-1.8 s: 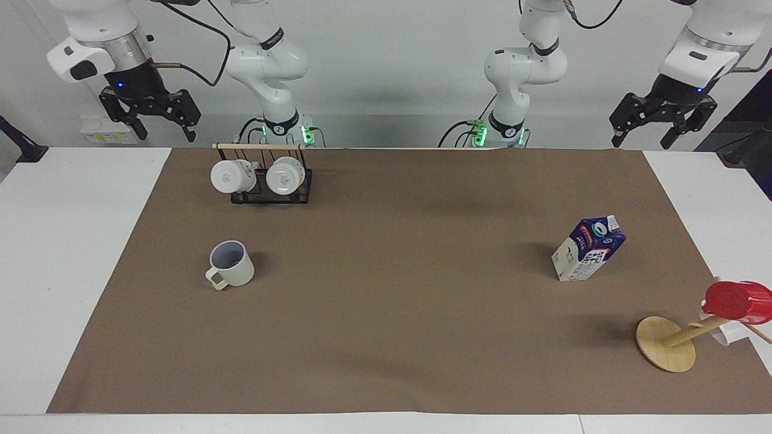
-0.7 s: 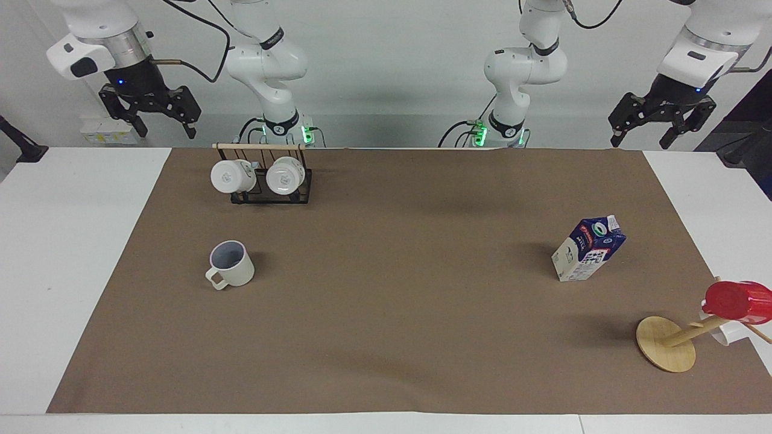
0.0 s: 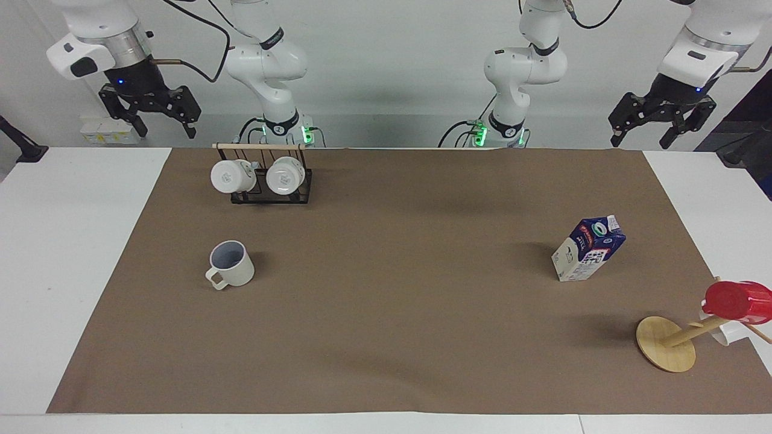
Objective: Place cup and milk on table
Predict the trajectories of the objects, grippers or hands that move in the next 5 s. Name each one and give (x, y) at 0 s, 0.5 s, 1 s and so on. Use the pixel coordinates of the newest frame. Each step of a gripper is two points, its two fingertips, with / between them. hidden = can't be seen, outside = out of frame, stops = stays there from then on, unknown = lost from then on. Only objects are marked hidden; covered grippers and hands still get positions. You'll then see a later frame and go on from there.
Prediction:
white mug with dark interior: (230, 264) (230, 264) (230, 264) (230, 264) (230, 264) (230, 264) (230, 264) (230, 264) (231, 266) (234, 273) (251, 264)
left gripper: (144, 135)/(193, 137) (146, 141)/(195, 143) (154, 157)/(203, 157) (179, 199)/(226, 198) (209, 240)/(251, 240) (222, 255)/(262, 255) (226, 260)/(265, 261) (228, 263)/(262, 265) (236, 264)/(254, 268) (242, 268)/(252, 272) (261, 259)/(271, 264)

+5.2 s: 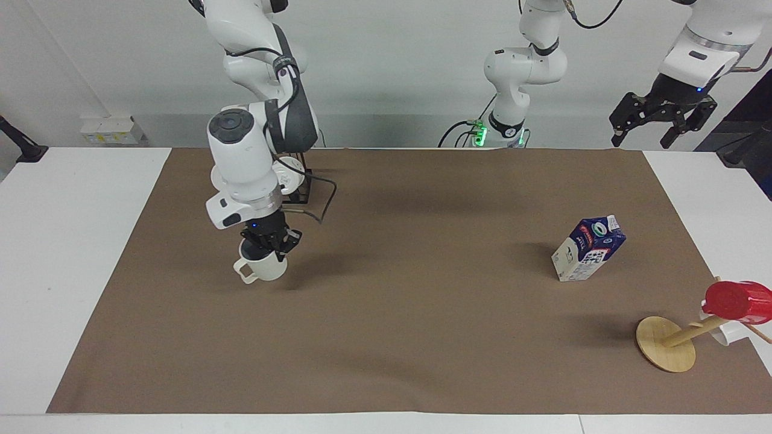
white mug with dark interior: (261, 262) (304, 256) (365, 255) (377, 256) stops
blue and white milk carton: (589, 248) (589, 248) (589, 248) (589, 248) (589, 248) (589, 248) (589, 248) (589, 248) (589, 248) (589, 250) (571, 252)
left gripper: (271, 256)/(281, 260) (316, 251)/(325, 257) (377, 252)/(384, 258) (390, 253)/(396, 259) (392, 255)/(398, 261) (391, 257)/(399, 263) (333, 233)/(372, 242) (267, 209)/(313, 215) (197, 185)/(244, 193) (167, 179)/(214, 182) (150, 155)/(199, 158)
right gripper: (615, 146)/(665, 148) (616, 146)/(666, 148) (617, 146)/(666, 148) (619, 148)/(669, 150) (621, 151)/(672, 153) (625, 176)/(674, 176) (610, 232)/(656, 237) (587, 246)/(629, 252) (585, 242)/(624, 243) (587, 241)/(624, 240) (570, 236)/(607, 237)

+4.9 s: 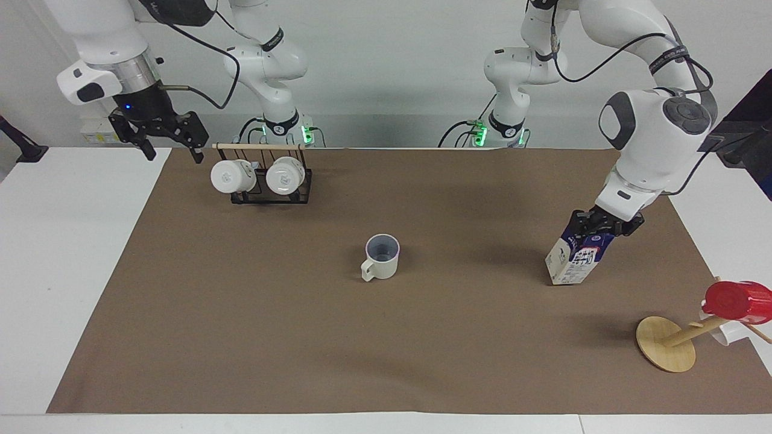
blue and white milk carton: (579, 252) (538, 253) (463, 247) (430, 251) stops
left gripper: (151, 159)/(199, 163) (148, 138)/(197, 139) (150, 133)/(200, 135) (152, 134)/(201, 135) (152, 135)/(201, 136) (152, 135)/(201, 136) (153, 135)/(201, 136) (153, 136)/(201, 136) stops
right gripper: (578, 236)/(615, 237) (534, 234)/(570, 235) (453, 227)/(489, 225) (418, 230)/(455, 227) (415, 230)/(451, 228) (415, 233)/(450, 231) (413, 231)/(453, 229) (459, 195)/(502, 193) (546, 188)/(593, 188) (571, 184)/(618, 184) (609, 153)/(657, 153)

